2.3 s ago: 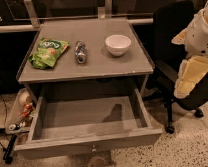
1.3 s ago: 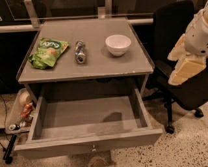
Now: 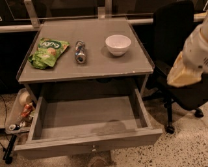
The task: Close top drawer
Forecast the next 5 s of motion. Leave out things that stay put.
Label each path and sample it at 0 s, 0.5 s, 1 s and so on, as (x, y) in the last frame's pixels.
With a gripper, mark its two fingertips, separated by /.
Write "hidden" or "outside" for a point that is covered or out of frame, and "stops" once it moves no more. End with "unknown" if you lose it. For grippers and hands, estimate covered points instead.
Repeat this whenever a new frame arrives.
gray wooden top drawer: (89, 118) (89, 118) (89, 118) (89, 118) (89, 118) (89, 118) (89, 118) (89, 118) (89, 118) (89, 118) (89, 114)
robot gripper: (168, 79)/(169, 83) (158, 119)/(160, 123) (153, 137)/(155, 141) (146, 148)/(149, 153) (136, 158)/(138, 162) (129, 156)/(131, 160) (126, 152)/(128, 156) (125, 150)/(127, 153) (125, 150)/(127, 153) (126, 145)/(127, 161) (129, 137)/(127, 165)

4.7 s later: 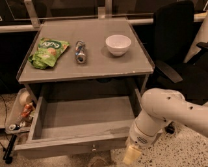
gray wooden top drawer: (89, 118) (89, 112) (89, 110) (89, 110) (89, 110) (89, 110) (89, 109) (89, 109) (88, 109) (88, 107) (88, 101)
robot gripper: (127, 143)/(126, 164) (130, 134)/(127, 166) (129, 138)/(127, 163) (126, 147)/(127, 156) (124, 147)/(126, 150) (122, 138)/(125, 141) (122, 132)/(124, 135) (121, 132)/(124, 135) (121, 131)/(124, 134) (123, 127)/(123, 138) (128, 117)/(121, 149)

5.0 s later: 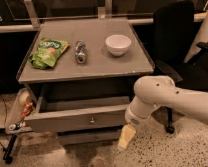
gray wooden top drawer: (88, 101) (88, 101) (88, 101) (88, 101) (88, 101) (88, 101) (88, 100) (88, 100) (88, 100) (88, 99) (88, 97)
robot gripper: (128, 117)/(121, 149) (125, 122)/(122, 144) (123, 128)/(123, 138) (119, 129)/(122, 132) (115, 123)/(118, 126) (112, 118)/(115, 121) (112, 116)/(114, 119) (113, 116)/(115, 120) (114, 114)/(113, 124) (114, 112)/(113, 127) (115, 109)/(113, 126)

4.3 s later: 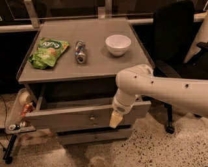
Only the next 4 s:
gray wooden top drawer: (88, 99) (88, 97) (88, 95) (88, 94) stops
robot gripper: (114, 113)/(112, 127) (115, 110)/(113, 126) (115, 107)/(113, 126) (114, 106)/(113, 123) (111, 107)/(112, 116) (109, 107)/(111, 109) (108, 105)/(110, 108) stops

